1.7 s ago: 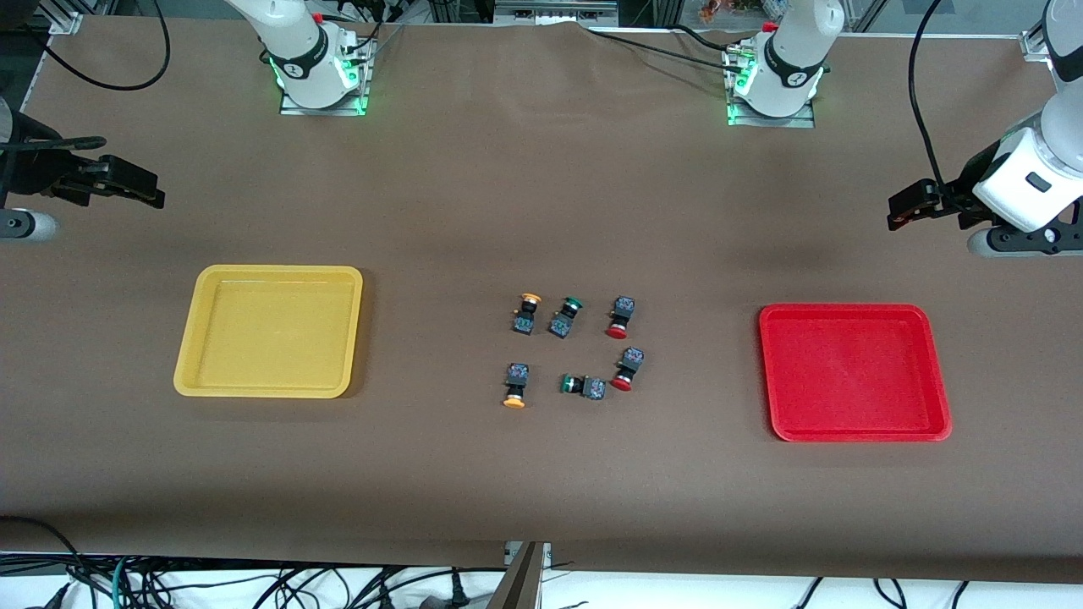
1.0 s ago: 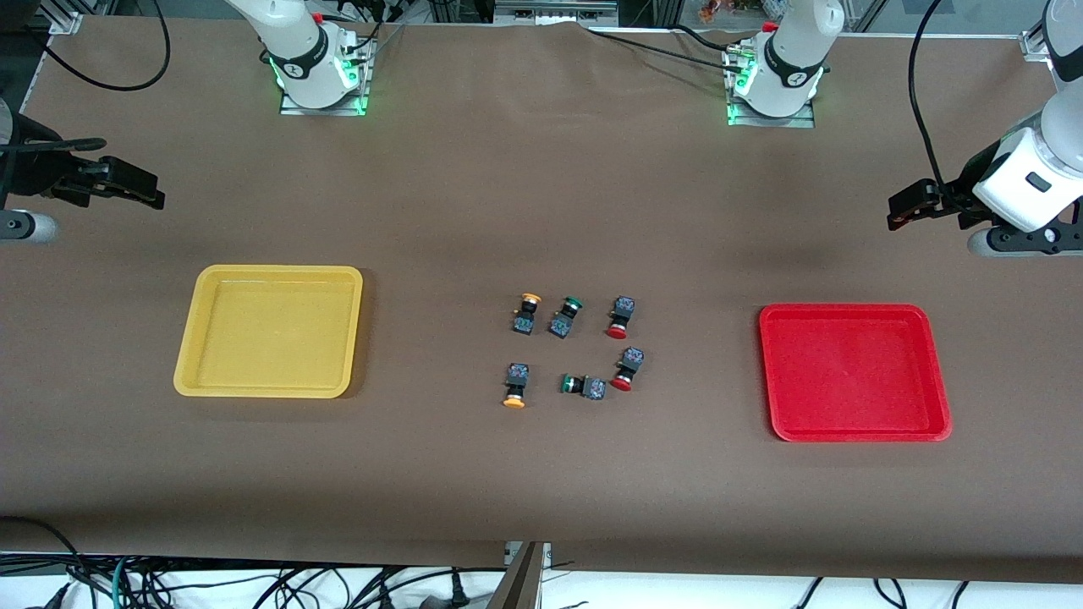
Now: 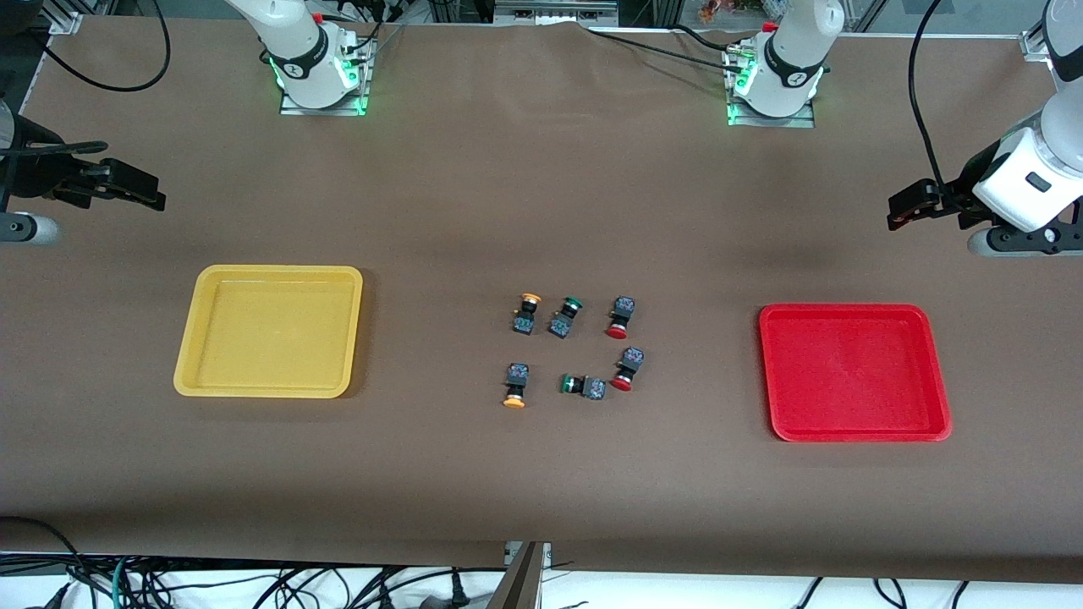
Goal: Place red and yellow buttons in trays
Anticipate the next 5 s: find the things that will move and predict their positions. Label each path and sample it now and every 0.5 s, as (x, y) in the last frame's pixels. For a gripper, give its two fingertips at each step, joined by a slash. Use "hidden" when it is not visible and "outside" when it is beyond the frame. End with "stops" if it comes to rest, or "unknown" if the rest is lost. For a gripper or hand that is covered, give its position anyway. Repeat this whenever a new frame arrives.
yellow push button: (526, 313) (526, 313) (526, 313) (526, 313) (526, 313) (526, 313) (526, 313) (526, 313) (526, 313) (526, 313) (452, 323)
robot's left gripper: (891, 223)/(956, 222) (887, 218)/(951, 217) (861, 216)/(923, 218) (791, 266)/(847, 272) (682, 300)/(731, 307) (612, 304)/(656, 310) (597, 307)/(639, 315) (596, 309)/(637, 316) (607, 313)/(627, 317) (639, 304)/(659, 306) (734, 323)/(756, 330)
robot's right gripper: (91, 202)/(159, 204) (90, 205)/(158, 207) (106, 217)/(172, 219) (170, 256)/(232, 253) (270, 313)/(324, 306) (376, 317)/(426, 316) (444, 307)/(490, 311) (478, 310)/(521, 319) (492, 311)/(533, 322) (510, 312)/(532, 319) (489, 330)/(509, 334)

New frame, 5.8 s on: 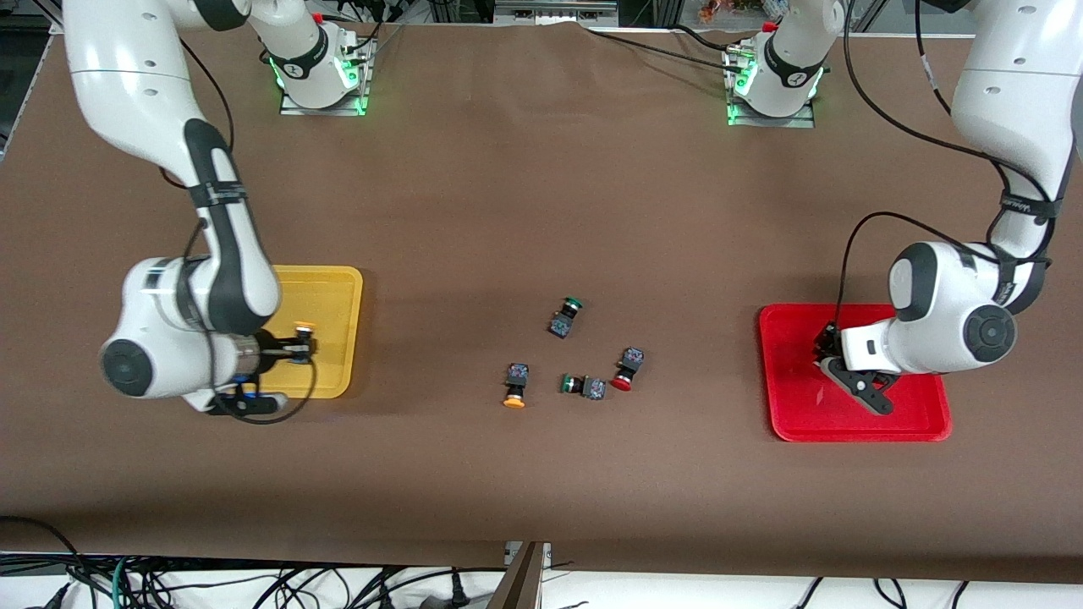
yellow push button: (301, 343) (236, 337) stops
red push button: (628, 369) (628, 369) (628, 369) (628, 369) (628, 369) (628, 369) (635, 369) (686, 369) (773, 370) (861, 370) (889, 372)
robot's left gripper: (817, 350)/(833, 364) (804, 353)/(828, 376) (786, 356)/(821, 392) (662, 342)/(700, 374) (607, 357)/(646, 380) (605, 349)/(643, 370) (619, 360)/(636, 369) (677, 349)/(697, 357) (800, 348)/(819, 358) (889, 362)/(907, 374) (880, 363)/(897, 376)
robot's right gripper: (294, 346)/(314, 345) (224, 335)/(244, 333) (226, 339)/(244, 337) (227, 341)/(246, 339) (230, 336)/(249, 334) (209, 347)/(251, 338) (310, 374)/(357, 359) (406, 372)/(454, 370) (442, 373)/(489, 372) (472, 375)/(518, 371) (488, 374)/(532, 368)

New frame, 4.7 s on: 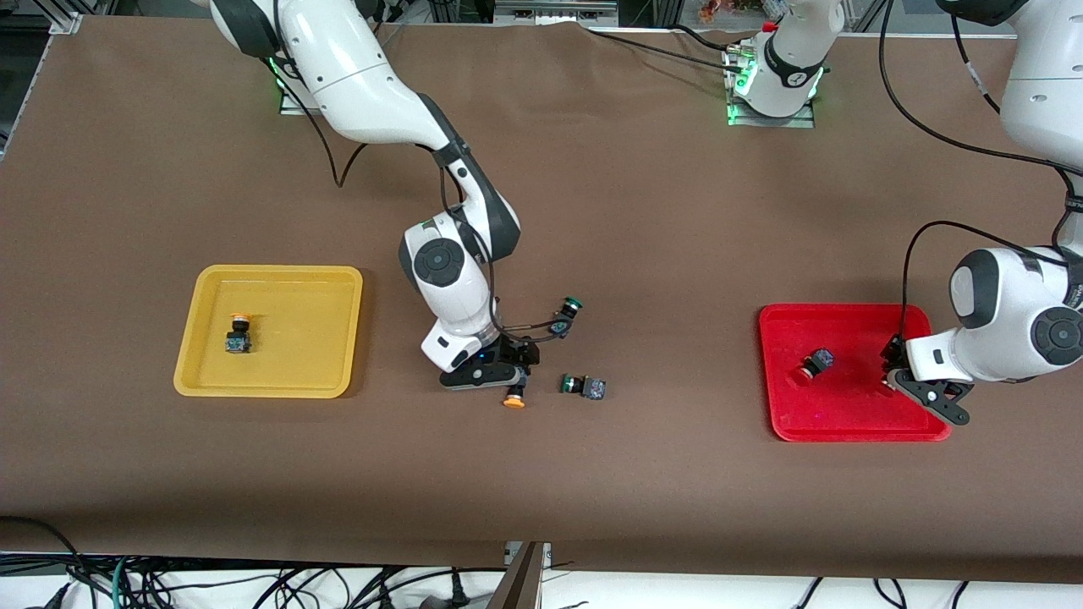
yellow push button: (516, 386) (516, 387) (496, 389) (420, 382) (317, 350) (285, 321) stops
robot's left gripper: (885, 364)/(903, 377) (879, 363)/(897, 377) (871, 359)/(909, 388) (867, 344)/(913, 371) (876, 312)/(931, 339) (898, 264)/(966, 289) (906, 248)/(973, 256) (893, 221)/(959, 225) stops
robot's right gripper: (481, 376)/(526, 371) (496, 373)/(530, 369) (502, 380)/(522, 377) (417, 372)/(438, 369) (304, 345)/(325, 340) (271, 313)/(290, 309) (271, 312)/(290, 308) (240, 313)/(282, 305) (165, 291)/(219, 281) (106, 249)/(168, 233) (108, 185)/(180, 173)

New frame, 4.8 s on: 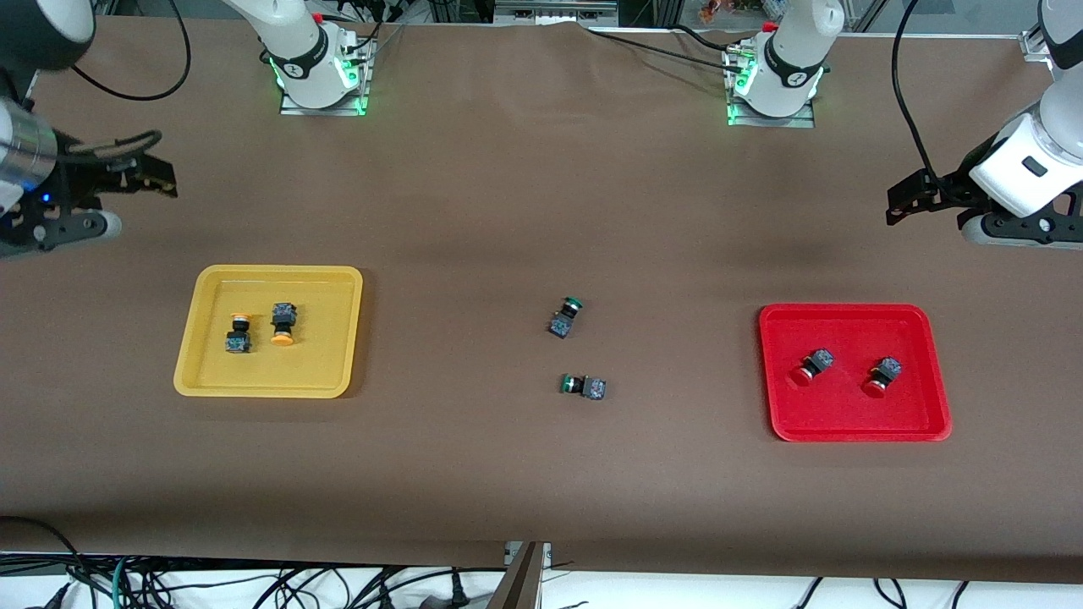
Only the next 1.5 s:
robot's right gripper: (102, 203)/(172, 189) (95, 181)/(168, 169) (72, 163)/(149, 153) (75, 165)/(151, 154)

